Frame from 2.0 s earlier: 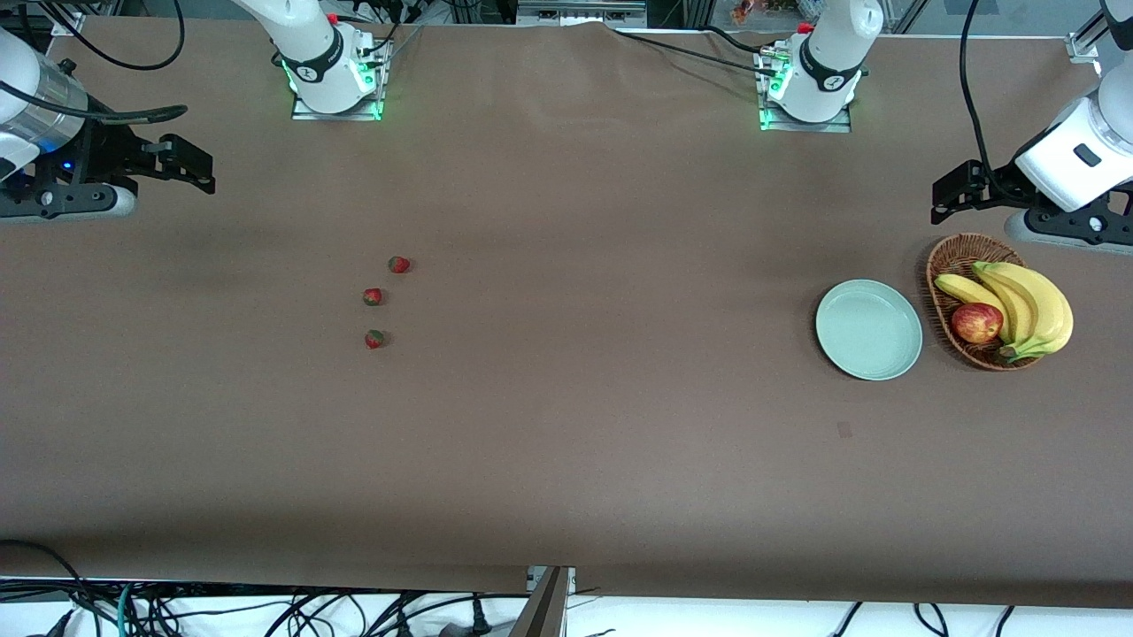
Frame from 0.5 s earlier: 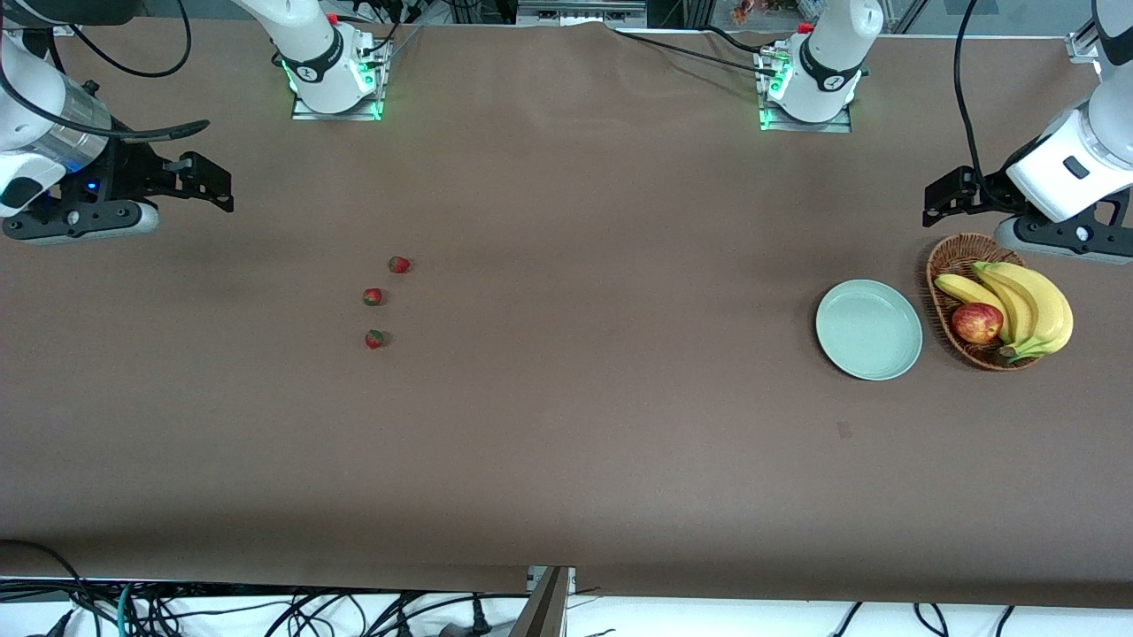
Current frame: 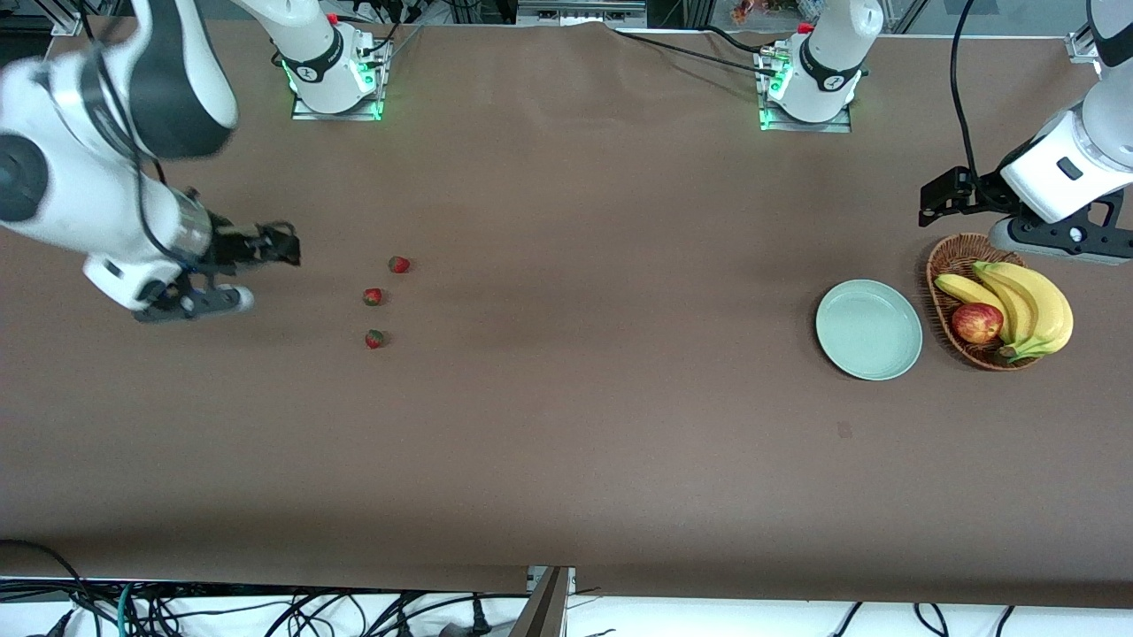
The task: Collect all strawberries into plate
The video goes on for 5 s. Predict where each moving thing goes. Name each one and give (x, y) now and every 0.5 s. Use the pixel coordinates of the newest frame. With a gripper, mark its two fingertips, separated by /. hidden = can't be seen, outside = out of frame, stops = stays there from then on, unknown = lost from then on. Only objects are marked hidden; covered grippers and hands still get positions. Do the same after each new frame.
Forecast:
small red strawberry: (375, 340) (375, 340) (375, 340) (375, 340) (375, 340) hidden (626, 306) (698, 285) (735, 289) (747, 292) (747, 292)
robot's left gripper: (923, 220)/(992, 230) (918, 221)/(986, 228) (913, 221)/(979, 227) (906, 224)/(970, 230) (910, 230)/(975, 236) (920, 231)/(987, 237) (928, 238)/(996, 242) (909, 262)/(974, 266) (861, 277)/(919, 283) (786, 290)/(837, 291) (739, 298)/(784, 294)
robot's right gripper: (236, 269)/(294, 260) (322, 344)/(370, 336) (346, 343)/(389, 337) (360, 341)/(383, 338) (368, 342)/(384, 340) (458, 333)/(474, 334) (631, 302)/(644, 305) (696, 283)/(712, 286) (653, 307)/(687, 318) (508, 333)/(552, 338) (389, 330)/(431, 329)

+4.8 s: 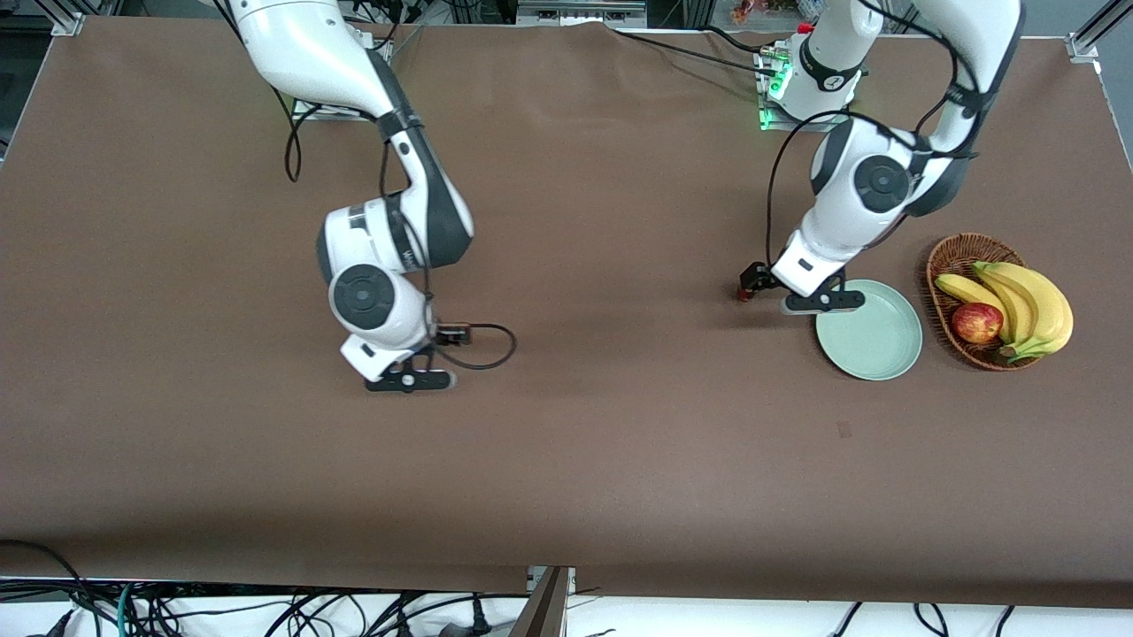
small red strawberry: (747, 292) (747, 292) (747, 292) hidden hidden hidden hidden hidden (880, 317) stops
robot's left gripper: (751, 293)/(797, 291) (731, 299)/(774, 293) (729, 290)/(764, 283) (746, 297)/(760, 294) (797, 311)/(813, 308) (895, 315)/(910, 315) (887, 319)/(903, 320) (895, 321)/(940, 325) (875, 323)/(924, 324) (797, 326)/(845, 321) (696, 317)/(742, 307)
robot's right gripper: (415, 343)/(459, 342) (367, 312)/(408, 311) (346, 299)/(385, 301) (349, 297)/(378, 298) (358, 298)/(373, 298) (405, 320)/(421, 320) (534, 337)/(550, 340) (659, 313)/(672, 318) (667, 301)/(700, 312) (556, 328)/(600, 335) (420, 308)/(465, 307)

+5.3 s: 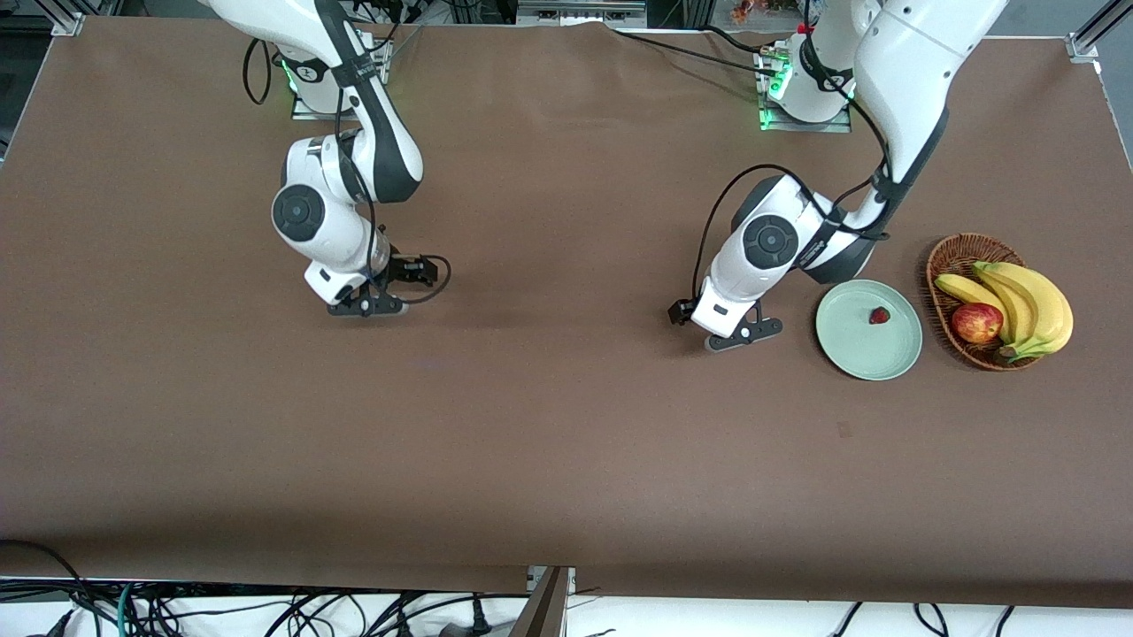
small red strawberry: hidden hidden hidden hidden (537, 311) (666, 332) (732, 363) (751, 385) (751, 387) hidden hidden
robot's left gripper: (681, 319)/(724, 308) (674, 316)/(706, 307) (682, 315)/(697, 311) (772, 329)/(789, 326) (861, 323)/(878, 323) (856, 326)/(872, 326) (854, 329)/(899, 331) (847, 331)/(895, 329) (751, 365)/(798, 356) (723, 388)/(767, 380) (730, 392)/(757, 386)
robot's right gripper: (387, 286)/(429, 284) (383, 268)/(420, 266) (396, 270)/(412, 269) (409, 287)/(425, 285) (541, 317)/(557, 317) (658, 308)/(678, 313) (665, 299)/(696, 310) (573, 313)/(615, 323) (437, 304)/(492, 308) (361, 267)/(421, 267) (267, 257)/(329, 256)

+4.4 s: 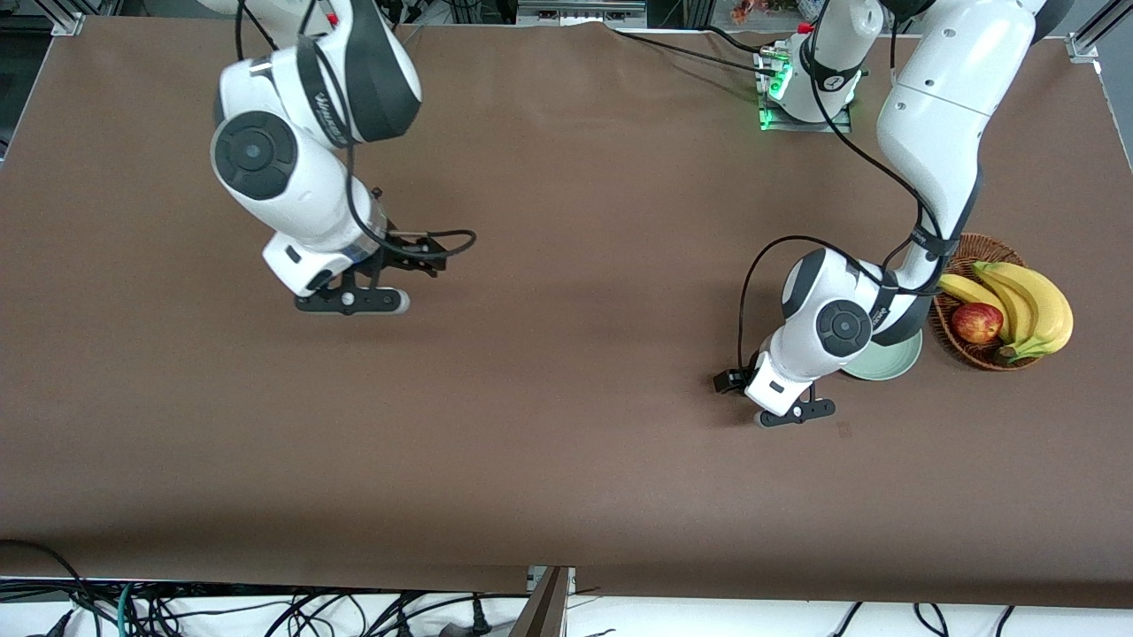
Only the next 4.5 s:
robot's left gripper: (723, 387)/(767, 379) (728, 392)/(760, 386) (735, 391)/(751, 388) (768, 374)/(785, 371) (858, 335)/(875, 336) (833, 331)/(849, 332) (840, 331)/(882, 333) (899, 292)/(958, 295) (914, 242)/(981, 249) (936, 221)/(1005, 227)
robot's right gripper: (375, 273)/(434, 273) (280, 259)/(342, 259) (201, 219)/(264, 214) (159, 200)/(226, 192) (147, 206)/(216, 198) (126, 212)/(199, 205) stops

